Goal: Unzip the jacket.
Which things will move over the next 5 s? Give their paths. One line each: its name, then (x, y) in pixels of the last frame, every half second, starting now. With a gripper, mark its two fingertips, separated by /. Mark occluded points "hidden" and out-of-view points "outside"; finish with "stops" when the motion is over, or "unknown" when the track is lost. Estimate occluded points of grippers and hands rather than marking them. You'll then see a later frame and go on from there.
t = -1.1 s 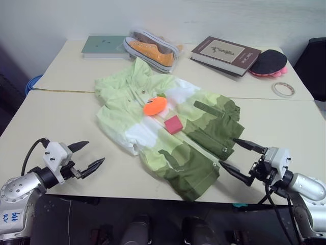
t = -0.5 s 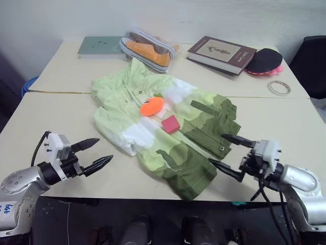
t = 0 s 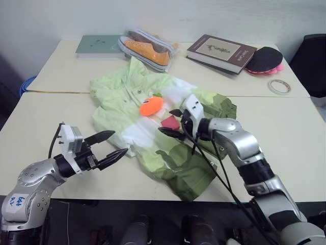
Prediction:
green and white jacket: (165, 124) (162, 124) (163, 124) (161, 124) (168, 124) (171, 126) (175, 138) (178, 148) (178, 149) (177, 150) (175, 150)
red block: (171, 125) (179, 122) (226, 112) (295, 131) (297, 140) (296, 145) hidden (291, 144) (290, 143) (287, 140) (287, 140)
orange plush zipper charm: (151, 106) (149, 106) (150, 106) (147, 106) (154, 105) (159, 108) (166, 127) (172, 143) (173, 138) stops
left gripper: (115, 132)/(128, 149) (115, 134)/(129, 151) (120, 130)/(134, 149) (121, 128)/(134, 147) (106, 120)/(117, 140) (117, 122)/(121, 143) (147, 156)/(151, 169) (166, 184)/(169, 191) (154, 156)/(158, 172) (148, 133)/(150, 157) (136, 127)/(139, 152)
right gripper: (169, 112)/(158, 129) (174, 118)/(165, 128) (218, 108)/(211, 111) (279, 126)/(273, 130) (234, 128)/(226, 146) (209, 127)/(198, 151) (225, 123)/(212, 146) (235, 121)/(221, 144) (202, 126)/(191, 146) (173, 134)/(167, 147) (175, 137)/(169, 147)

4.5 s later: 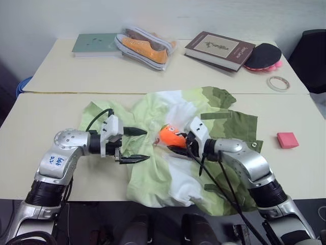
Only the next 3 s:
green and white jacket: (177, 150) (175, 150) (174, 150) (177, 151) (181, 152) (183, 153) (180, 152)
orange plush zipper charm: (172, 137) (172, 138) (172, 138) (221, 136) (270, 135) (303, 129) (277, 113)
left gripper: (148, 133)/(150, 157) (136, 127)/(139, 152) (140, 130)/(142, 153) (141, 133)/(145, 154) (142, 136)/(148, 156) (138, 136)/(145, 155) (108, 136)/(117, 157)
right gripper: (173, 134)/(167, 147) (175, 137)/(169, 147) (176, 140)/(172, 147) (223, 138)/(218, 145) (271, 136)/(264, 143) (302, 126)/(292, 136) (243, 111)/(231, 138)

